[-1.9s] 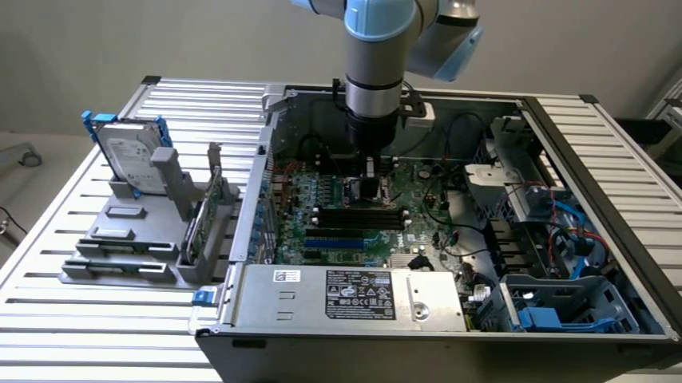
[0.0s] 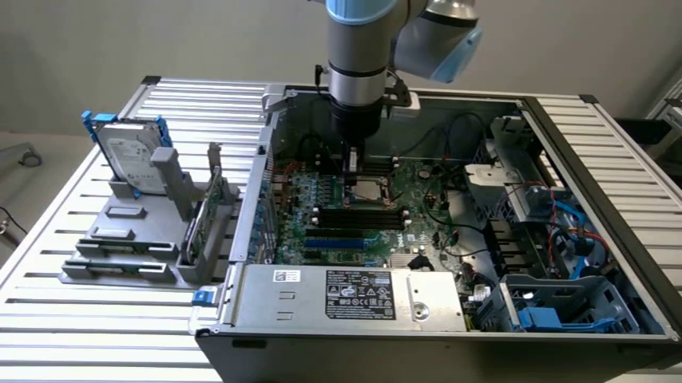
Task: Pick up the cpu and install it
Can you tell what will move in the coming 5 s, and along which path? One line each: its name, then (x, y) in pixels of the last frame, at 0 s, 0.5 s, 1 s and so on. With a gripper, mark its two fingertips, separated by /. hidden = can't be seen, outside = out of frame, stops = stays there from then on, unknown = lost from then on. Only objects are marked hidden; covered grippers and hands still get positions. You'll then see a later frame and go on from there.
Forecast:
gripper: (351, 184)/(351, 183) (342, 181)/(342, 181) (340, 181)/(340, 180) (340, 181)/(340, 180) (340, 181)/(340, 180) (340, 181)/(340, 180) (344, 179)/(344, 179) (352, 174)/(352, 173) (363, 171)/(363, 170) (375, 169)/(375, 169) (388, 168)/(388, 168)

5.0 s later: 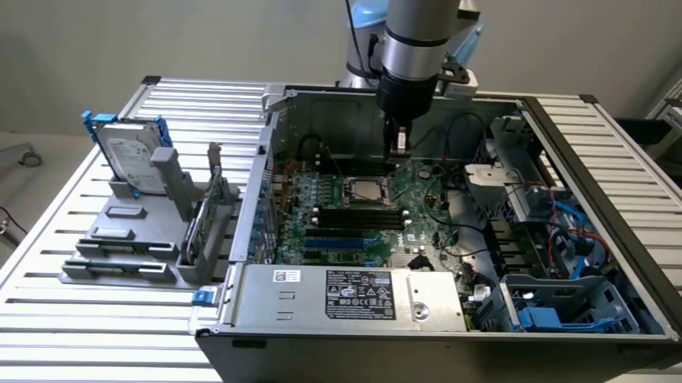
metal CPU socket locking lever: (402, 191) (402, 191) (402, 191) (402, 191) (402, 191) (402, 191) (402, 191) (401, 191) (401, 190) (394, 186) (388, 182)
gripper: (388, 168)/(388, 168) (401, 168)/(401, 167) (415, 166)/(415, 166) (425, 166)/(424, 166) (427, 170)/(427, 170) (428, 174)/(428, 174) (426, 174)/(426, 174) (424, 174)/(424, 174) (421, 174)/(421, 174) (414, 173)/(414, 173) (402, 171)/(402, 171)

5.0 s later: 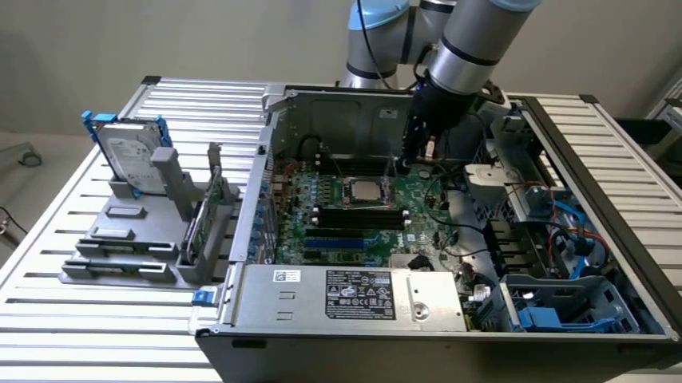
metal CPU socket locking lever: (388, 182) (381, 181) (377, 182) (374, 184) (372, 186) (370, 188) (368, 190) (367, 193) (366, 196) stops
gripper: (402, 171)/(402, 171) (391, 171)/(391, 171) (381, 172)/(381, 172) (370, 172)/(370, 172) (362, 173)/(362, 172) (357, 174)/(357, 174) (355, 177)/(355, 177) (350, 179)/(350, 179) (349, 183)/(349, 182) stops

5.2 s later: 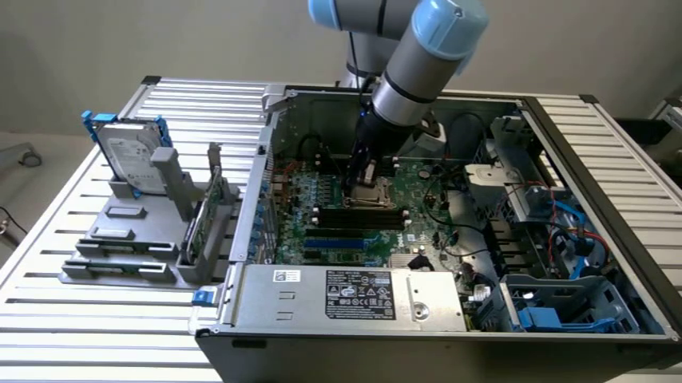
gripper: (347, 188)/(347, 188) (346, 191)/(346, 190) (346, 191)/(346, 190) (345, 189)/(345, 189) (343, 188)/(343, 188) (339, 188)/(339, 187) (332, 186)/(332, 186) (328, 182)/(328, 182) (326, 178)/(326, 178) (324, 175)/(324, 175) (321, 172)/(321, 172)

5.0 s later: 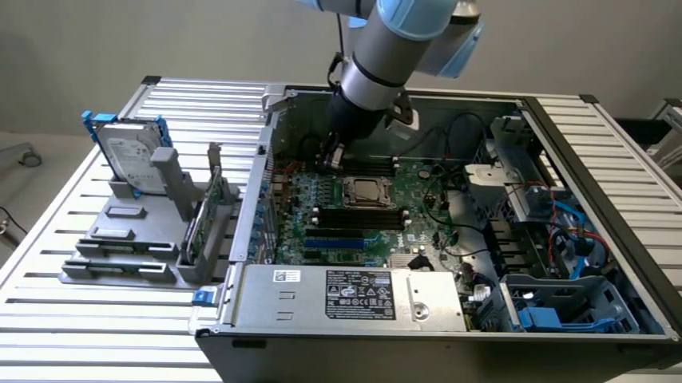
gripper: (321, 172)/(321, 172) (318, 171)/(318, 170) (317, 170)/(317, 169) (317, 168)/(317, 168) (318, 166)/(318, 165) (319, 163)/(319, 163) (319, 159)/(319, 159) (319, 156)/(319, 156) stops

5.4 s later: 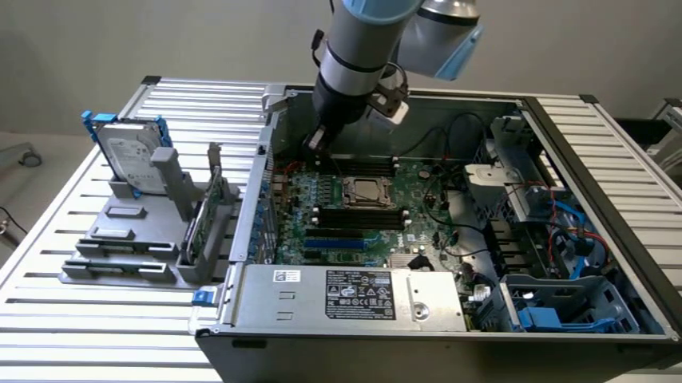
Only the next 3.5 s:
gripper: (321, 153)/(321, 153) (321, 154)/(321, 153) (318, 153)/(318, 153) (321, 153)/(321, 153) (326, 152)/(326, 152) (330, 151)/(330, 151) (335, 151)/(335, 151) (339, 151)/(340, 151)

